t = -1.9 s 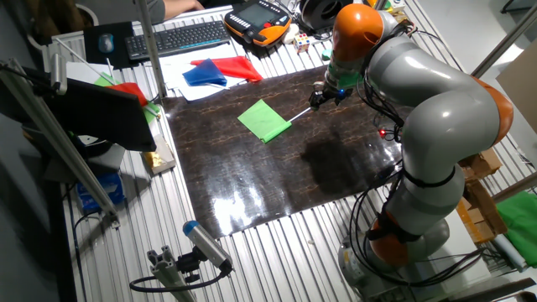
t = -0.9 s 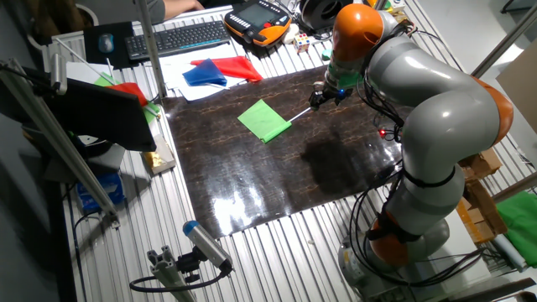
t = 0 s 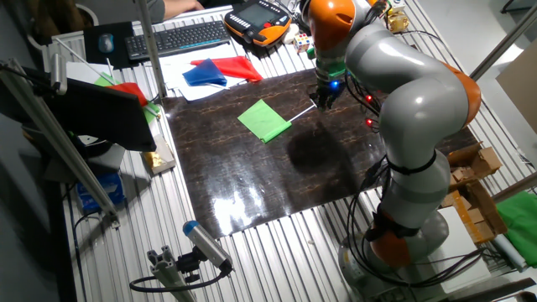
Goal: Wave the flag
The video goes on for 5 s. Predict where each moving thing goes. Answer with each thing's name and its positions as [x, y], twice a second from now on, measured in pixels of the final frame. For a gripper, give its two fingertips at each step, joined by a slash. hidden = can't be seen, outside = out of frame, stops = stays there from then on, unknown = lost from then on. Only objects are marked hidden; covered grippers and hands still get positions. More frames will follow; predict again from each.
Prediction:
gripper: [321, 110]/[327, 107] [324, 108]/[324, 108] [324, 108]/[324, 108] [324, 108]/[324, 108] [324, 108]/[324, 108] [324, 109]/[324, 109] [324, 108]/[324, 108] [322, 107]/[322, 107] [310, 103]/[310, 103] stops

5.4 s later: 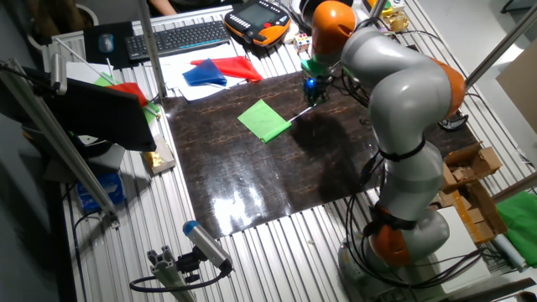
gripper: [308, 104]/[308, 104] [300, 99]/[306, 104] [297, 101]/[304, 108] [295, 104]/[302, 112] [296, 108]/[303, 115] [297, 109]/[303, 116] [297, 110]/[303, 117] [297, 111]/[302, 116] [299, 113]/[300, 115] stops

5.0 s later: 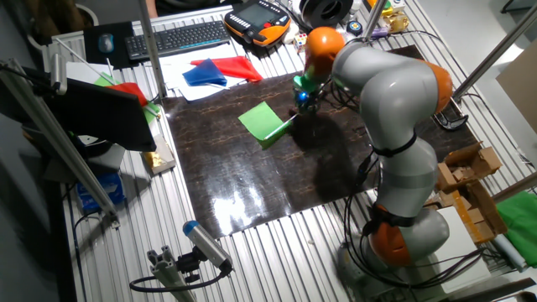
green flag with white stick: [268, 124] [274, 131] [282, 137] [288, 138] [287, 137] [287, 132] [296, 124] [308, 121] [320, 121] [334, 125] [346, 127]
gripper: [299, 110]/[299, 111] [304, 107]/[304, 108] [308, 105]/[309, 105] [309, 103]/[310, 104] [309, 103]/[310, 104] [316, 103]/[316, 103] [327, 95]/[327, 95] [334, 89]/[334, 89] [345, 86]/[345, 86] [353, 84]/[353, 84] [356, 83]/[356, 83]

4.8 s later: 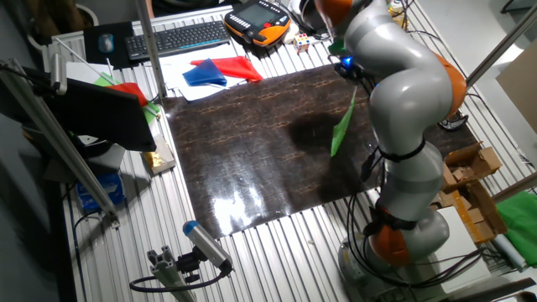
green flag with white stick: [343, 127] [350, 128] [356, 131] [360, 132] [354, 131] [336, 137] [319, 143] [319, 136] [319, 129] [321, 125] [333, 128]
gripper: [354, 84]/[355, 84] [356, 83]/[357, 83] [357, 83]/[357, 83] [356, 83]/[356, 83] [345, 86]/[345, 86] [332, 92]/[333, 92] [322, 97]/[322, 97] [321, 95]/[322, 96] [327, 90]/[327, 90] [338, 82]/[338, 82] [342, 82]/[342, 82]

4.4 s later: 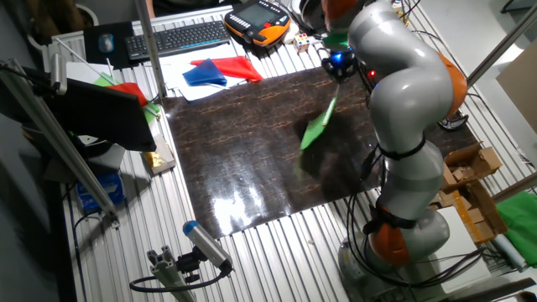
green flag with white stick: [319, 124] [331, 128] [342, 131] [345, 134] [342, 135] [330, 139] [320, 138] [315, 133] [310, 135] [305, 137] [315, 140]
gripper: [335, 83]/[336, 83] [341, 82]/[342, 82] [343, 83]/[343, 82] [341, 85]/[341, 85] [335, 89]/[335, 89] [329, 92]/[329, 92] stops

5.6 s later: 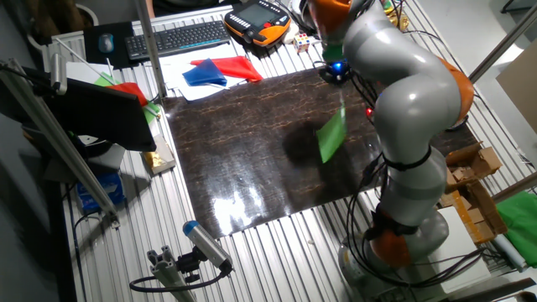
green flag with white stick: [332, 133] [353, 132] [357, 130] [343, 139] [317, 146] [308, 142] [322, 136] [343, 136] [362, 136] [365, 132] [347, 134]
gripper: [338, 87]/[338, 86] [352, 85]/[352, 85] [345, 85]/[346, 85] [333, 95]/[333, 95] [320, 99]/[320, 99] [319, 98]/[319, 98] [332, 90]/[332, 90] [346, 89]/[346, 89] [359, 85]/[359, 85] [350, 83]/[350, 83] [337, 90]/[337, 90]

